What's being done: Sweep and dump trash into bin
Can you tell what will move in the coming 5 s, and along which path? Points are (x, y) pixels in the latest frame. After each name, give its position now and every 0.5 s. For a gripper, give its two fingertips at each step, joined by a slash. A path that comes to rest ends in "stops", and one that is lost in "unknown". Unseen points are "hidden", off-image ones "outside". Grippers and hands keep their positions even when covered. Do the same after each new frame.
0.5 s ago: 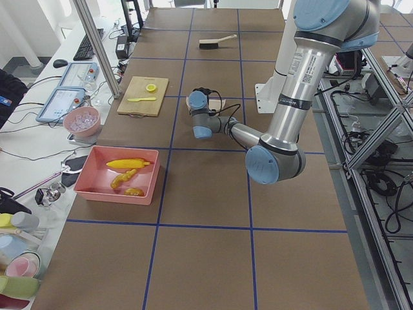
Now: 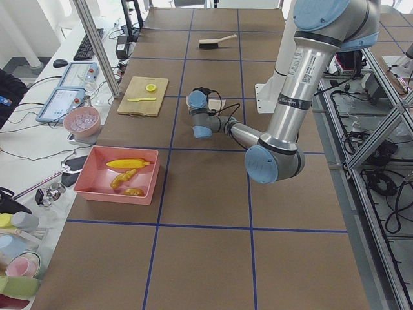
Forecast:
robot's left gripper: (201, 115)/(207, 115) (199, 116)/(208, 116) (195, 110)/(211, 111) (180, 113)/(197, 114) (155, 123)/(171, 124) (156, 146)/(170, 138) (160, 171)/(171, 155) (172, 198)/(180, 178) (196, 229)/(201, 206) (201, 237)/(205, 213) (201, 236)/(204, 212)

